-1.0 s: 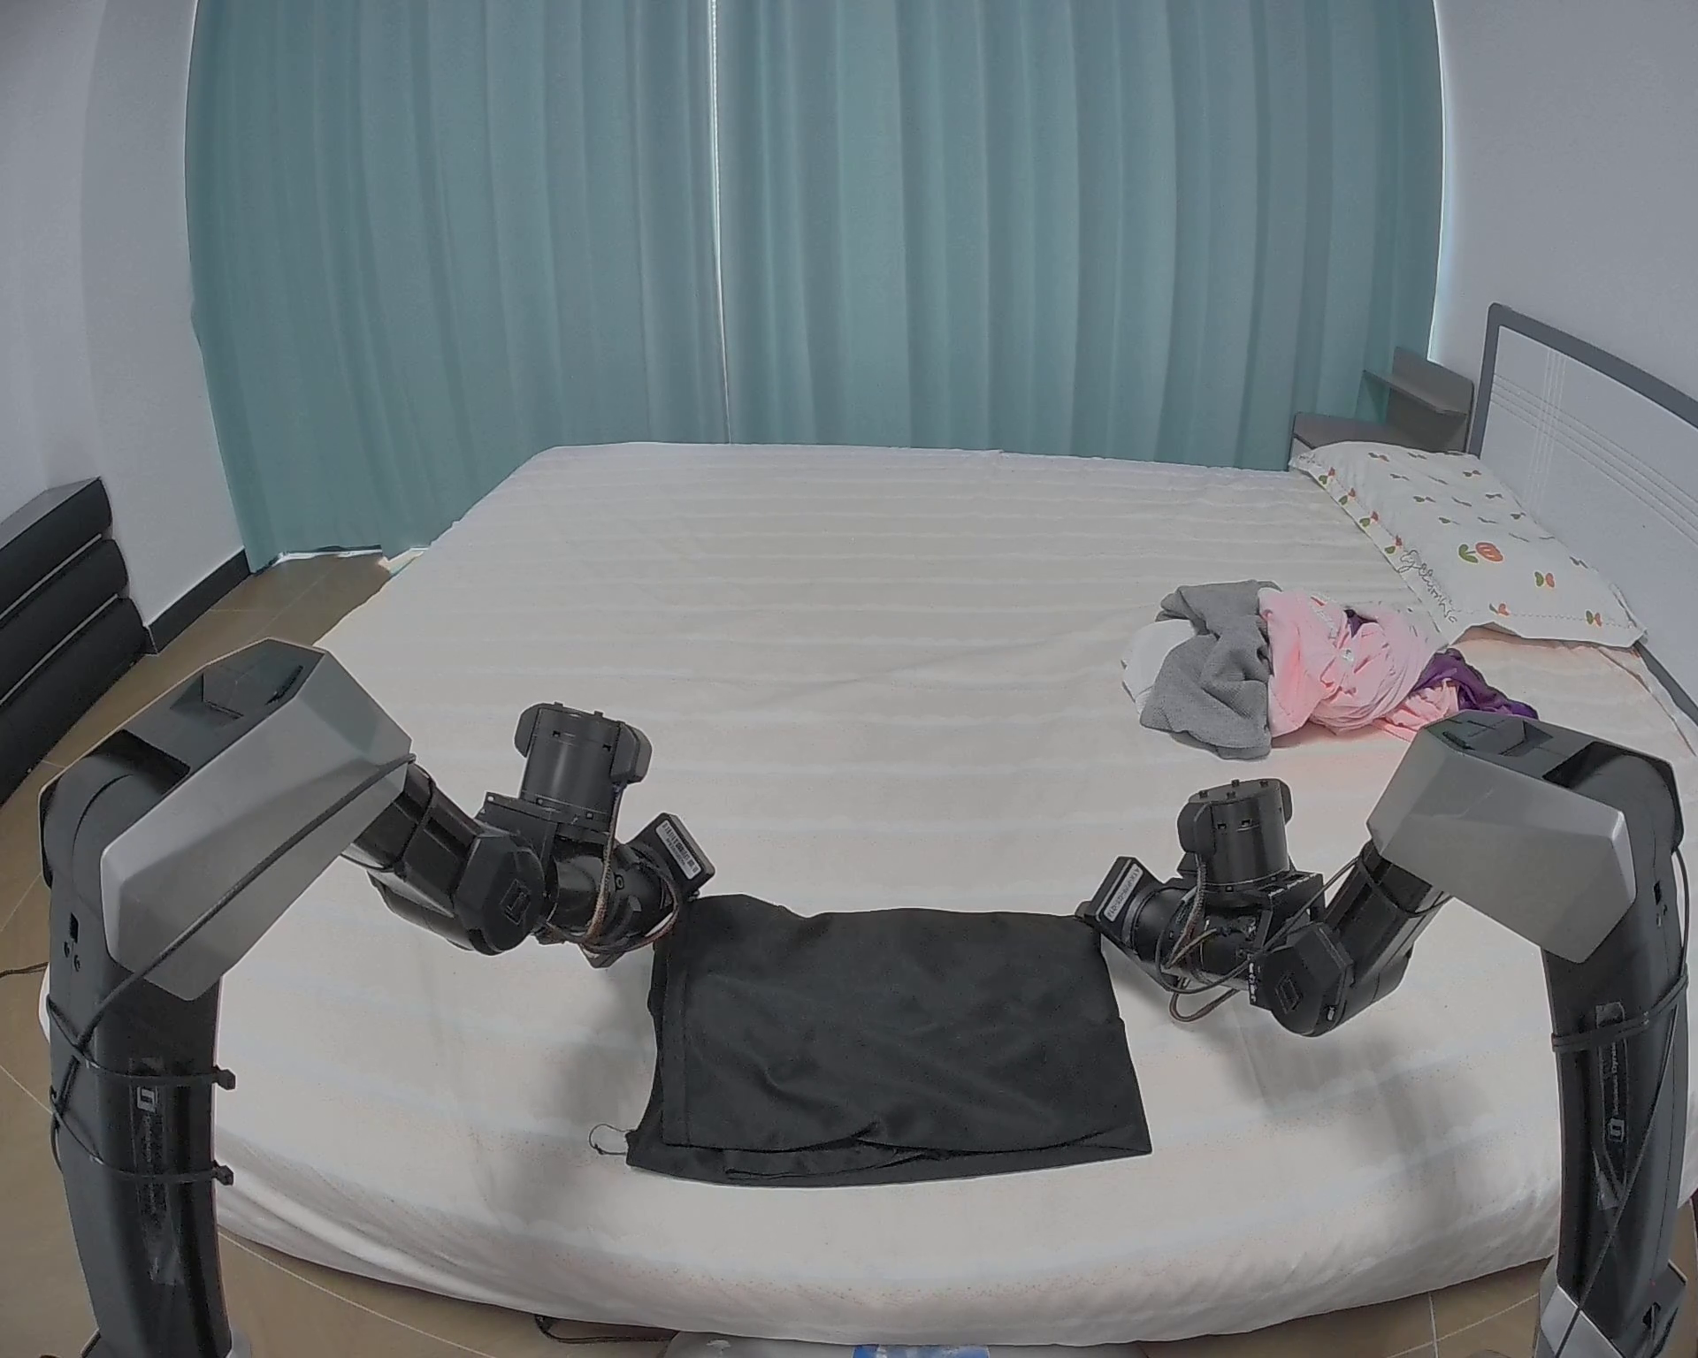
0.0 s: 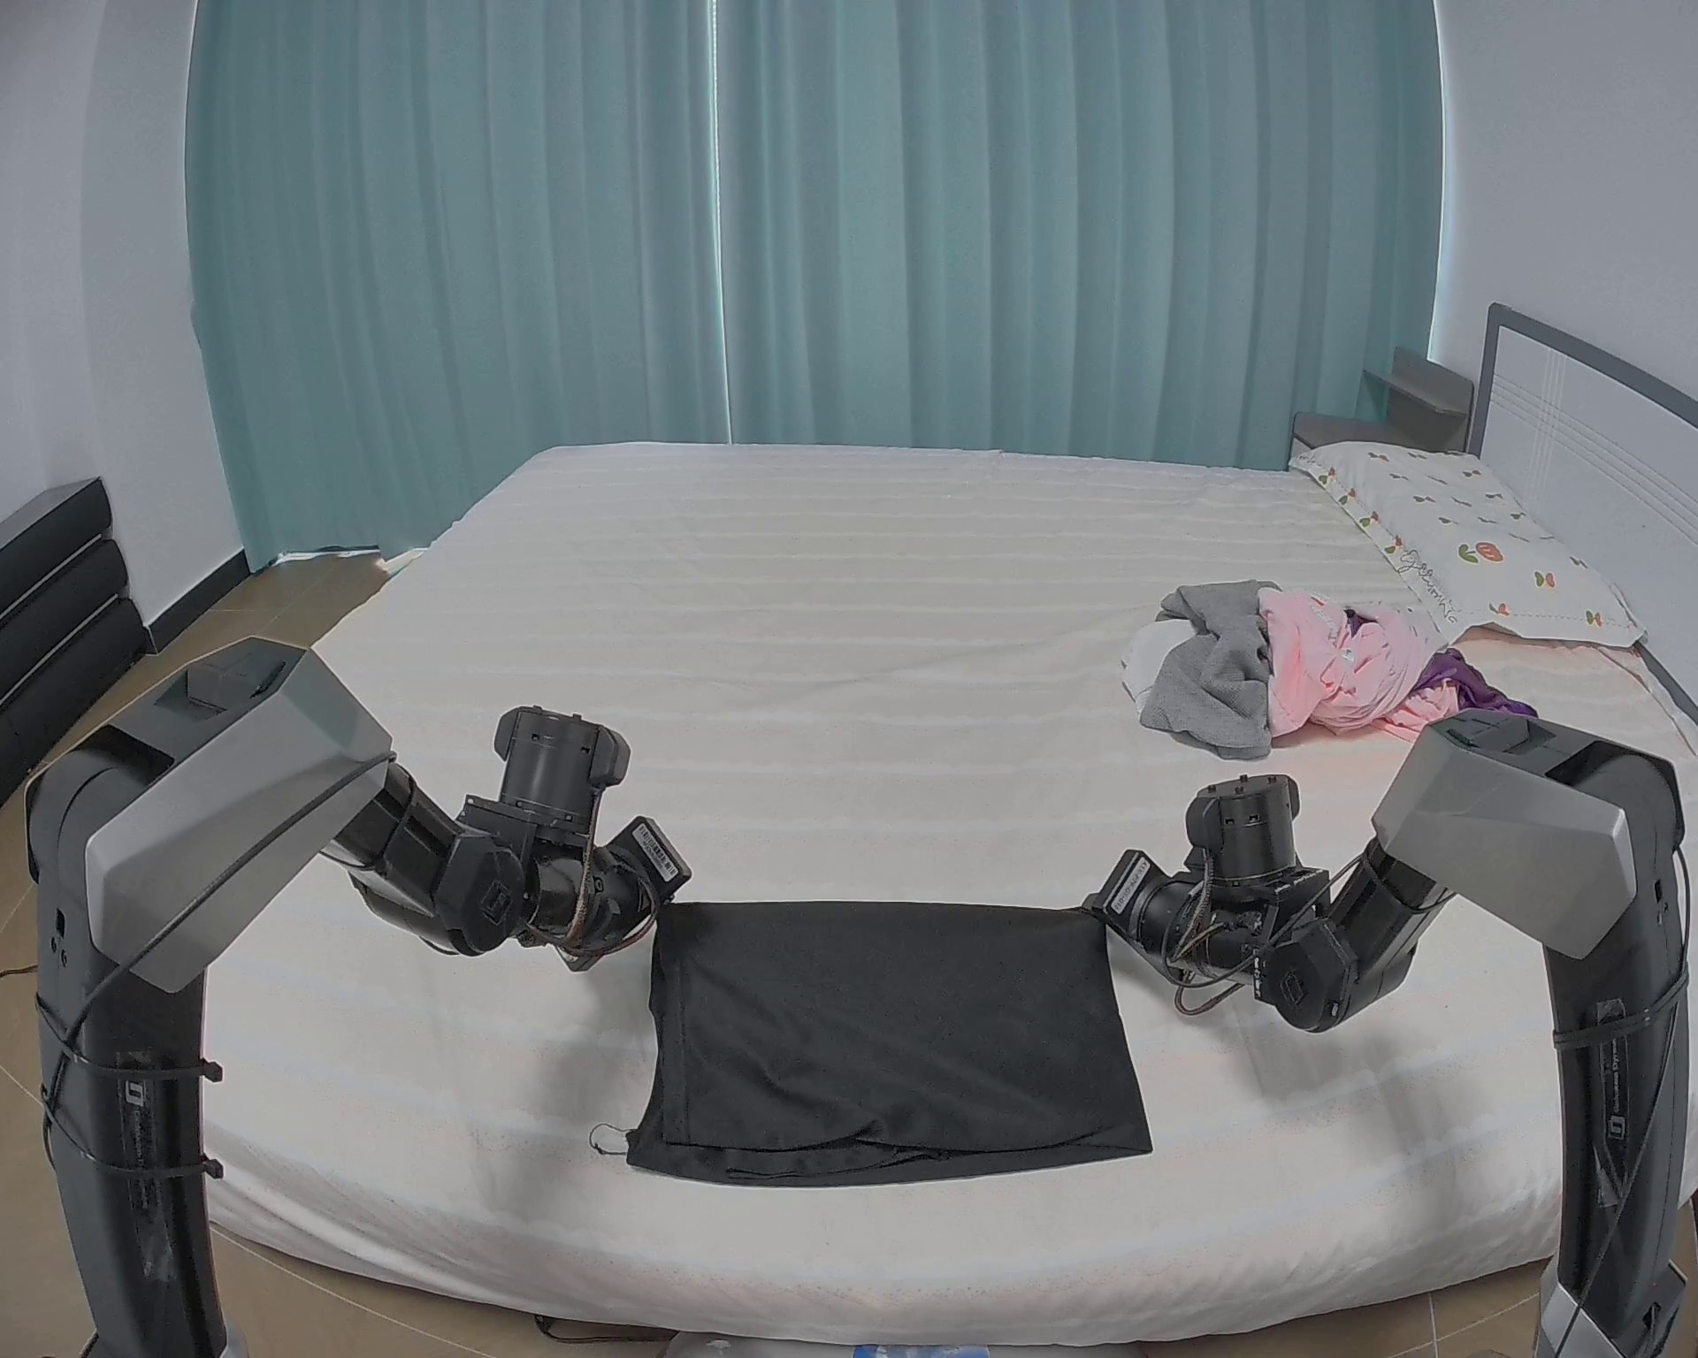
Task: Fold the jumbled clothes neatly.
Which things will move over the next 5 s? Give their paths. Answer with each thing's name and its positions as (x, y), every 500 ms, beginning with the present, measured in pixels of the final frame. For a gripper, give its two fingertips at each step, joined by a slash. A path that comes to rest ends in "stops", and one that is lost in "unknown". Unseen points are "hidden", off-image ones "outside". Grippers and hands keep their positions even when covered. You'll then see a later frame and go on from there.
robot's left gripper: (658, 896)/(663, 892) (616, 944)/(702, 867) (584, 1048)/(680, 965) (634, 1057)/(733, 979) (659, 1095)/(762, 1024) (677, 1119)/(706, 1101) (654, 1113)/(660, 1109) (653, 1121)/(660, 1117) (650, 1129)/(657, 1125) (606, 1129)/(713, 1062) (630, 955)/(719, 872)
robot's right gripper: (1096, 903)/(1099, 906) (1071, 863)/(1141, 931) (1118, 918)/(1189, 986) (1112, 955)/(1186, 1019) (1109, 962)/(1183, 1025) (1111, 969)/(1185, 1032) (1106, 1002)/(1183, 1061) (1104, 1086)/(1144, 1109) (1136, 1102)/(1142, 1105) (1098, 1046)/(1176, 1091) (1062, 932)/(1140, 990)

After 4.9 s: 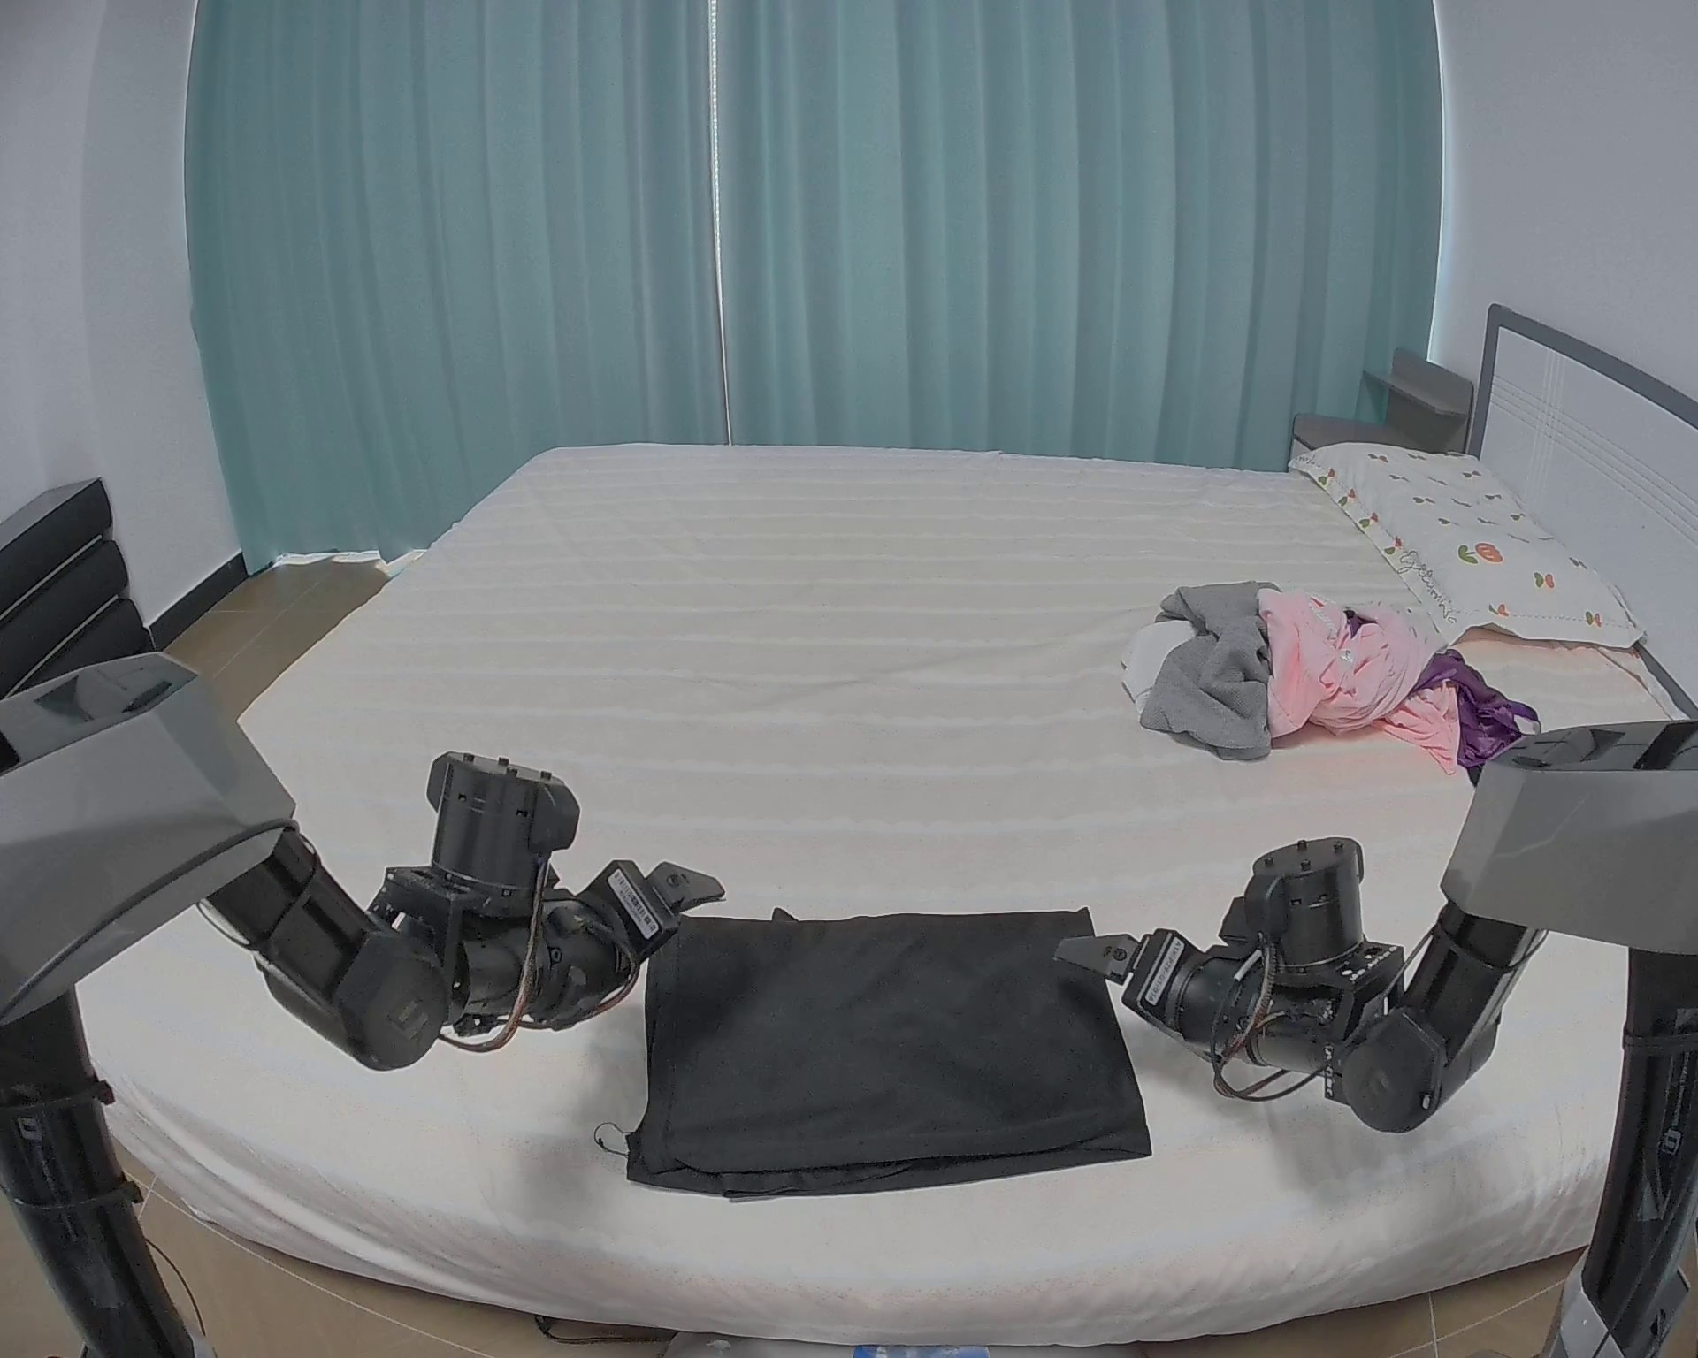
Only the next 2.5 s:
robot's left gripper: (625, 972)/(716, 889) (642, 940)/(721, 866) (654, 909)/(660, 905) (635, 941)/(683, 895) (573, 1010)/(657, 927) (552, 1052)/(633, 961)
robot's right gripper: (1069, 948)/(1148, 1006) (1052, 903)/(1114, 952) (1099, 922)/(1103, 925) (1082, 895)/(1124, 935) (1058, 937)/(1130, 993) (1028, 999)/(1095, 1032)

